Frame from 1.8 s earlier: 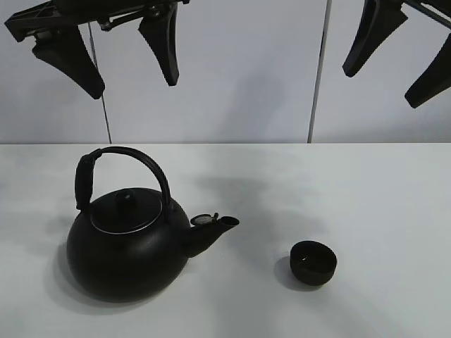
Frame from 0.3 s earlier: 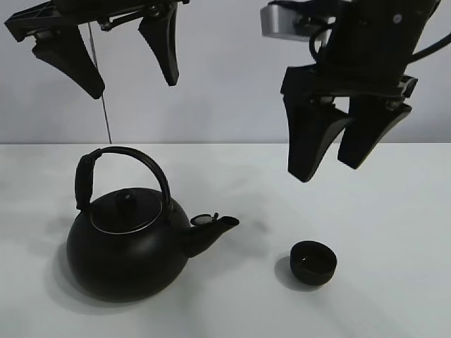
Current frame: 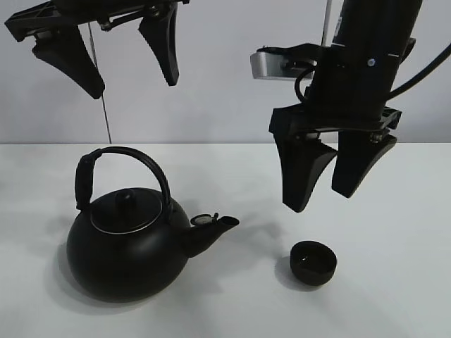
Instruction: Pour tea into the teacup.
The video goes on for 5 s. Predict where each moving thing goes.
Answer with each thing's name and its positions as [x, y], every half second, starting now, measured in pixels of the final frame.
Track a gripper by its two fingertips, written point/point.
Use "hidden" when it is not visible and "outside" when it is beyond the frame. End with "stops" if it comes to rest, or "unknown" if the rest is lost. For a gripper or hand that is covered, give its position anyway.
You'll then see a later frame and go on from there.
small black teacup: [313, 263] [313, 263] [313, 263] [313, 263] [313, 263] [312, 264] [310, 266] [307, 267] [305, 268] [304, 269] [294, 252]
right gripper: [295, 210]/[343, 195] [299, 244]/[345, 224] [295, 264]/[339, 238] [284, 268]/[328, 239] [285, 280]/[330, 252] [287, 288]/[331, 260] [288, 289]/[333, 261] [289, 291]/[335, 262] [289, 291]/[333, 266] [289, 291]/[329, 270] [279, 272]/[318, 255]

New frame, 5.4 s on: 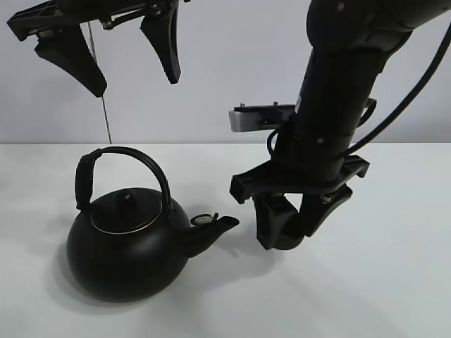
small black teacup: [283, 230] [270, 219] [265, 227] [259, 227] [257, 227] [255, 226] [255, 228] stops
right gripper: [266, 248]/[307, 234] [251, 235]/[294, 227] [247, 243]/[288, 236] [241, 243]/[284, 236] [239, 243]/[286, 235] [237, 242]/[287, 235] [238, 234]/[294, 226] [240, 224]/[301, 217] [276, 172]/[341, 167] [325, 116]/[388, 114] [438, 75]/[450, 90]

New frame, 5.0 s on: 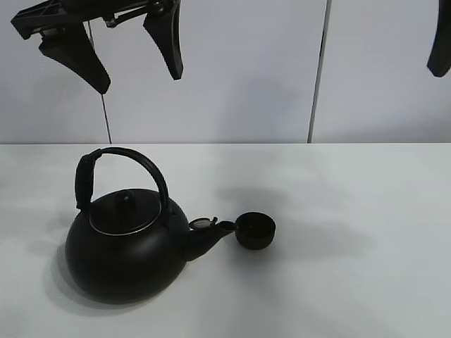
left gripper: [104, 92]/[178, 78] [104, 92]/[178, 78] [109, 87]/[182, 72] [115, 82]/[186, 66] [129, 66]/[197, 48] [130, 47]/[195, 29] [122, 70]/[167, 57] [114, 110]/[132, 105] [106, 150]/[96, 153] [101, 183]/[100, 171] [89, 200]/[109, 173]
right gripper: [436, 75]/[450, 88] [446, 75]/[450, 101] [408, 91]/[442, 117] [371, 107]/[434, 134] [359, 111]/[430, 137] [364, 113]/[434, 136] [366, 114]/[436, 137] stops

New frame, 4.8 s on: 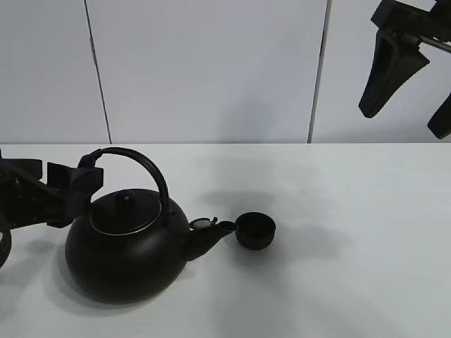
black teapot with arched handle: [132, 238] [132, 238] [132, 238] [132, 238] [131, 232] [133, 197] [150, 164] [154, 191] [169, 155] [169, 161] [168, 167]
left gripper: [86, 203]/[101, 177] [92, 197]/[117, 169] [107, 200]/[124, 172] [109, 207]/[115, 178] [100, 203]/[105, 169] [101, 158]/[105, 130] [121, 115]/[116, 99] [132, 149]/[123, 132] [148, 112]/[136, 96] [150, 118]/[138, 101] [152, 125]/[141, 107]
right gripper: [367, 115]/[436, 137] [366, 115]/[435, 137] [366, 115]/[435, 136] [364, 114]/[433, 135] [364, 114]/[433, 135] [363, 114]/[433, 135] [362, 113]/[432, 135] [361, 113]/[431, 135] [358, 108]/[427, 132] stops

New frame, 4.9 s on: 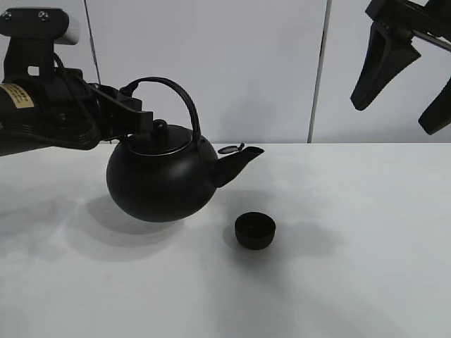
black teapot with arched handle: [168, 165] [168, 172] [168, 178] [168, 184] [174, 178] [172, 179] [171, 181] [169, 181] [161, 180] [157, 180] [156, 180]
left gripper: [151, 122]/[140, 105] [154, 133]/[143, 112] [157, 145]/[147, 119] [160, 157]/[150, 126] [165, 152]/[155, 121] [165, 155]/[156, 122] [162, 164]/[158, 123] [158, 171]/[160, 123] [150, 171]/[153, 122] [148, 175]/[151, 122] [148, 175]/[151, 122]

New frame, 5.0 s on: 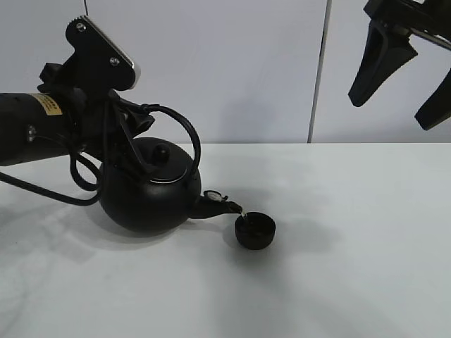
black teapot with arched handle: [156, 180] [165, 174] [160, 186] [140, 209] [126, 224] [121, 235] [118, 244] stops
left gripper: [148, 175]/[151, 122] [151, 157]/[151, 116] [142, 158]/[137, 127] [113, 183]/[108, 150] [94, 203]/[91, 164] [89, 215]/[88, 174] [86, 225]/[88, 181] [86, 225]/[88, 182] [89, 225]/[97, 188] [88, 226]/[98, 194] [79, 230]/[90, 201]

